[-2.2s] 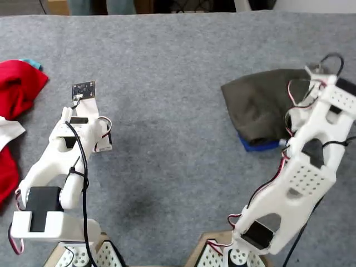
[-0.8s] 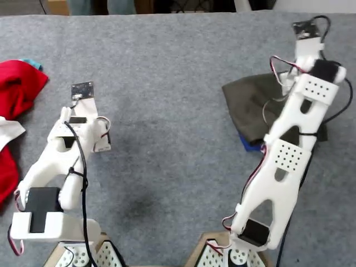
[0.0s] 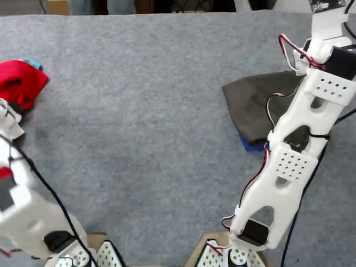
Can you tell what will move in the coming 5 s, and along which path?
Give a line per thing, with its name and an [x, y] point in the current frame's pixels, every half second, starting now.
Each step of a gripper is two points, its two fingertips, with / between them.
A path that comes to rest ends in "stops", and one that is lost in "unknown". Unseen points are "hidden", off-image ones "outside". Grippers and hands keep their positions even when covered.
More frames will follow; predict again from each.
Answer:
white printed T-shirt: [8, 131] [6, 120] [40, 107] [76, 100] [97, 111] [97, 111] [97, 111] [97, 111] [121, 107] [181, 96] [227, 98]
red garment: [14, 114] [14, 114] [35, 129] [55, 144] [58, 145] [58, 145] [58, 145] [55, 145] [56, 143] [64, 137] [66, 134]
turquoise printed T-shirt: [31, 64] [31, 64] hidden [37, 97] [43, 92] [43, 92] [43, 92] [43, 92] [53, 91] [78, 87] [93, 85]
left gripper: [3, 123]/[20, 108] [1, 110]/[4, 107] [87, 101]/[91, 101] [175, 103]/[180, 105] [175, 117]/[206, 120] [63, 125]/[96, 126] [55, 180]/[88, 180] [55, 173]/[80, 167] [53, 164]/[70, 155] [45, 149]/[55, 144] [39, 123]/[49, 121]
right gripper: [307, 56]/[315, 58] [307, 56]/[315, 58] [324, 61]/[332, 64] [333, 62]/[340, 66] [289, 82]/[300, 84] [204, 132]/[218, 126] [194, 155]/[199, 139] [194, 159]/[198, 150] [218, 136]/[222, 133] [278, 73]/[285, 73] [309, 35]/[318, 37]

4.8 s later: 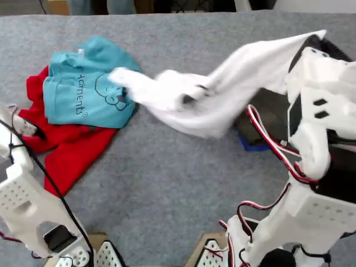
white printed T-shirt: [217, 89] [221, 104] [216, 106] [205, 104] [184, 100] [180, 103] [181, 108] [180, 118] [179, 129] [179, 132] [179, 132]
red garment: [68, 133] [62, 136] [57, 139] [38, 144] [32, 144] [33, 144] [34, 144] [30, 151] [24, 164] [24, 172] [24, 172]
turquoise printed T-shirt: [92, 85] [93, 85] [89, 85] [61, 91] [55, 94] [55, 95] [55, 95] [43, 96] [26, 97] stops
left gripper: [41, 140]/[46, 138] [49, 107]/[74, 102] [55, 118]/[65, 115] outside outside outside [65, 109]/[85, 105] [39, 112]/[53, 108] [20, 108]/[31, 105] [84, 80]/[114, 80] [102, 87]/[128, 84]
right gripper: [314, 35]/[323, 38] [283, 40]/[292, 43] [264, 44]/[273, 45] [233, 44]/[242, 45] [152, 26]/[161, 23] [177, 31]/[185, 29] [232, 44]/[239, 43] [248, 60]/[255, 60] [240, 81]/[246, 81] [237, 106]/[244, 106] [237, 107]/[244, 107]

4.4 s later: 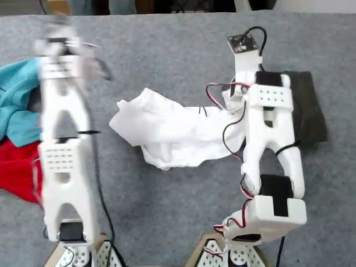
white printed T-shirt: [179, 132] [179, 132] [179, 132] [179, 132] [179, 132] [179, 124] [178, 106] [176, 87] [177, 82] [178, 134] [164, 140]
left gripper: [81, 79]/[111, 80] [99, 86]/[126, 83] [117, 93]/[140, 87] [135, 100]/[154, 90] [139, 108]/[154, 100] [129, 99]/[140, 94] [98, 67]/[107, 63] [68, 34]/[74, 32] [32, 42]/[38, 40] [18, 110]/[23, 107] [32, 101]/[38, 98]
right gripper: [237, 106]/[244, 106] [237, 107]/[244, 107] [238, 108]/[244, 108] [238, 108]/[245, 108] [238, 108]/[245, 108] [245, 94]/[252, 94] [263, 58]/[271, 59] [281, 22]/[290, 23] [308, 0]/[319, 1] [310, 37]/[324, 39] [243, 30]/[254, 29]

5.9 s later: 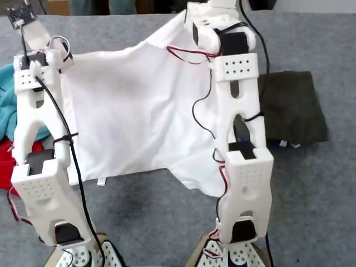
white printed T-shirt: [152, 112] [156, 126] [158, 134] [159, 140] [159, 141] [158, 142] [157, 143] [156, 144] [156, 144] [156, 143] [154, 141]
left gripper: [63, 59]/[69, 57] [81, 120]/[87, 118] [80, 147]/[86, 145] [76, 160]/[82, 159] [75, 169]/[81, 167] [73, 174]/[82, 173] [72, 178]/[86, 178] [58, 173]/[75, 171] [48, 149]/[64, 145] [63, 128]/[77, 125] [65, 122]/[72, 121]
right gripper: [187, 11]/[193, 8] [198, 61]/[204, 61] [222, 113]/[228, 113] [232, 155]/[238, 155] [230, 171]/[236, 171] [229, 173]/[238, 173] [230, 176]/[242, 175] [234, 171]/[248, 170] [224, 143]/[239, 142] [204, 117]/[217, 114] [209, 113]/[218, 112]

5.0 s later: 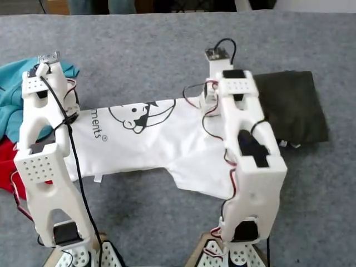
white printed T-shirt: [154, 141] [154, 141] [154, 141] [154, 141] [154, 141] [154, 140] [152, 137] [148, 134] [144, 132] stops
left gripper: [65, 122]/[72, 121] [62, 125]/[72, 123] [59, 127]/[72, 125] [58, 133]/[73, 130] [64, 150]/[76, 147] [67, 157]/[78, 154] stops
right gripper: [209, 113]/[218, 112] [209, 118]/[219, 115] [209, 122]/[220, 117] [208, 135]/[219, 127] [204, 181]/[206, 167] [199, 191]/[199, 182] [195, 166]/[195, 161] [191, 140]/[192, 135] [183, 124]/[183, 118] [178, 109]/[177, 100] [181, 114]/[176, 97]

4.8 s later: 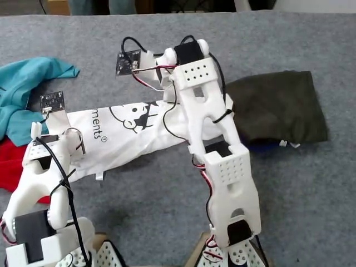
left gripper: [67, 157]/[78, 154] [67, 156]/[78, 153] [85, 155]/[96, 153] [97, 156]/[108, 156] [78, 156]/[89, 154] [65, 143]/[76, 139] [62, 135]/[72, 130] [60, 131]/[72, 126] [59, 128]/[71, 123] [53, 139]/[72, 134] [46, 154]/[72, 149]
right gripper: [178, 101]/[176, 88] [185, 133]/[177, 111] [182, 128]/[180, 113] [172, 125]/[177, 116] [151, 129]/[157, 121] [152, 141]/[157, 133] [156, 147]/[161, 139] [157, 146]/[161, 138] [158, 145]/[162, 137] [162, 140]/[167, 131] [168, 134]/[172, 124]

